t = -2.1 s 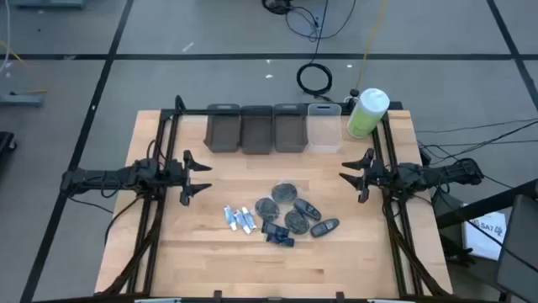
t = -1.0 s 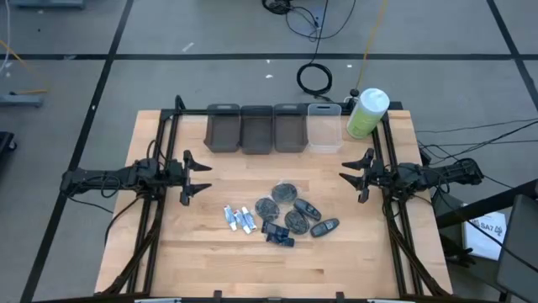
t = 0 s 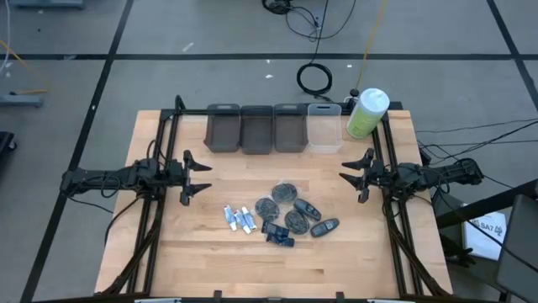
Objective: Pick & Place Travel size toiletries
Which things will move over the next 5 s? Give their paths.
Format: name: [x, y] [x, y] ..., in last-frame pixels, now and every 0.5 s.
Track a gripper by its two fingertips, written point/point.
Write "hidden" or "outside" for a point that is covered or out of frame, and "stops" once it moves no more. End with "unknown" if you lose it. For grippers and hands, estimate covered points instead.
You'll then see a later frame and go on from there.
robot's right gripper: [340, 172]/[342, 164] [340, 172]/[342, 164] [340, 172]/[342, 164] [340, 172]/[342, 164] [340, 172]/[342, 164] [340, 172]/[342, 164] [341, 171]/[343, 163] [346, 181]/[343, 173] [338, 235]/[330, 220] [319, 250]/[315, 233] [322, 237]/[320, 222]

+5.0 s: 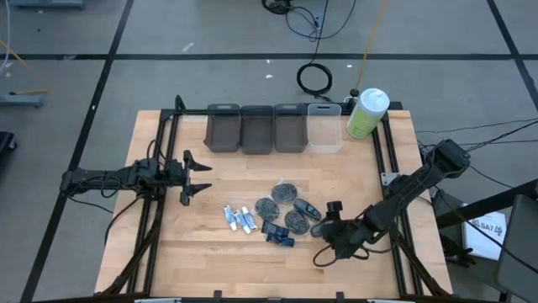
dark roll-on deodorant bottle: [324, 227] [324, 227] [324, 228] [323, 229] [324, 229] [325, 230] [326, 228] [324, 216] [318, 190] [316, 150] [325, 124]
robot's right gripper: [322, 237]/[320, 222] [325, 234]/[323, 220] [323, 235]/[322, 221] [323, 234]/[321, 223] [325, 239]/[323, 227] [326, 240]/[323, 228] [329, 237]/[326, 224] [324, 223]/[321, 210] [313, 199]/[313, 187] [313, 150]/[319, 141] [320, 125]/[329, 121]

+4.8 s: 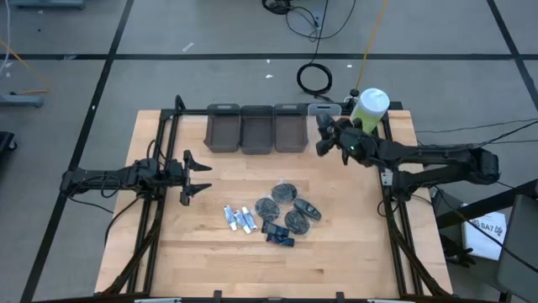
robot's right gripper: [320, 127]/[329, 122] [321, 123]/[330, 120] [321, 124]/[331, 120] [318, 124]/[329, 119] [297, 145]/[302, 136] [293, 192]/[289, 182] [305, 238]/[298, 225] [300, 209]/[303, 195] [302, 208]/[306, 195] [302, 209]/[306, 196] [303, 213]/[306, 200]

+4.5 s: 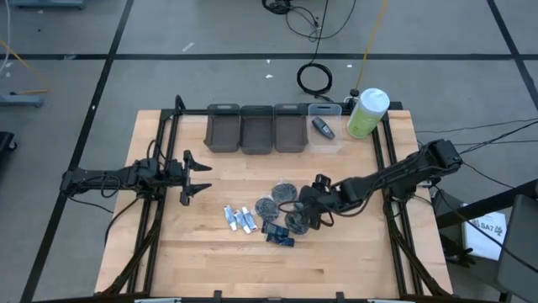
dark roll-on deodorant bottle: [308, 210] [308, 209] [308, 208] [308, 207] [308, 207] [308, 206] [307, 202] [308, 197] [309, 191] [311, 180] [315, 155]
robot's right gripper: [302, 209]/[306, 196] [303, 213]/[306, 200] [305, 212]/[308, 200] [305, 210]/[307, 199] [305, 210]/[307, 199] [305, 210]/[307, 199] [304, 207]/[306, 196] [307, 203]/[308, 192] [309, 201]/[309, 189] [307, 183]/[311, 172] [309, 158]/[315, 149]

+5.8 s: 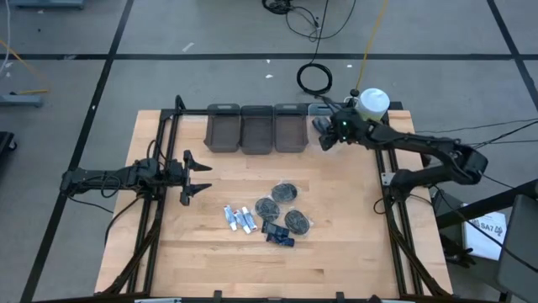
robot's left gripper: [213, 170]/[213, 185] [213, 170]/[213, 185] [213, 170]/[213, 185] [213, 170]/[213, 185] [213, 170]/[213, 185] [213, 170]/[213, 185] [213, 170]/[213, 185] [213, 170]/[213, 185] [213, 169]/[213, 184] [212, 167]/[210, 181] [231, 185]/[232, 198]
robot's right gripper: [321, 132]/[329, 127] [317, 135]/[325, 130] [316, 136]/[325, 130] [315, 140]/[322, 133] [318, 159]/[320, 149] [331, 194]/[326, 181] [345, 196]/[340, 187] [345, 196]/[342, 189] [342, 196]/[341, 193] [340, 195]/[340, 195] [338, 186]/[338, 186]

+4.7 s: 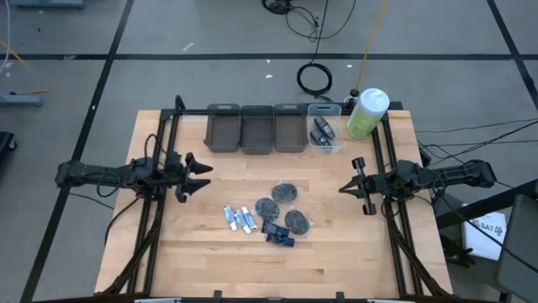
small blue and white toothpaste tube: [230, 217] [230, 217] hidden [226, 215] [225, 215] [223, 215] [223, 212] [224, 197] [230, 184] [240, 186] [223, 155]
robot's left gripper: [215, 170]/[213, 182] [236, 196]/[240, 209] [225, 220]/[238, 224] [213, 214]/[227, 216] [210, 213]/[223, 217] [211, 215]/[223, 218] [218, 209]/[222, 210] [229, 194]/[229, 194] [237, 176]/[238, 177] [254, 184]/[254, 185] [229, 151]/[229, 151]

